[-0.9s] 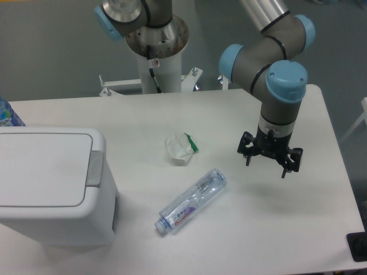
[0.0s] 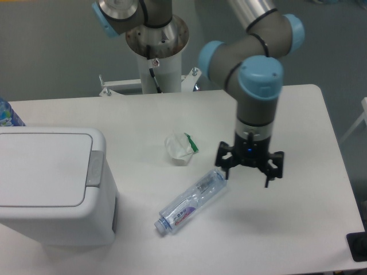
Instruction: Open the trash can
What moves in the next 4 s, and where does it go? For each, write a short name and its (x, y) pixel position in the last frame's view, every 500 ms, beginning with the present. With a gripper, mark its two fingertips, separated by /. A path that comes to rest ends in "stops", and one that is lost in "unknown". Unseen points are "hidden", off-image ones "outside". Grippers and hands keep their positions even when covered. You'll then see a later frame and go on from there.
gripper: (265, 185)/(229, 178) (217, 190)/(176, 185) (164, 180)/(117, 172) (144, 178)/(99, 168) (145, 181)/(100, 171) (142, 181)/(98, 171) (140, 181)/(97, 171) (144, 181)/(101, 173) (144, 181)/(100, 172)

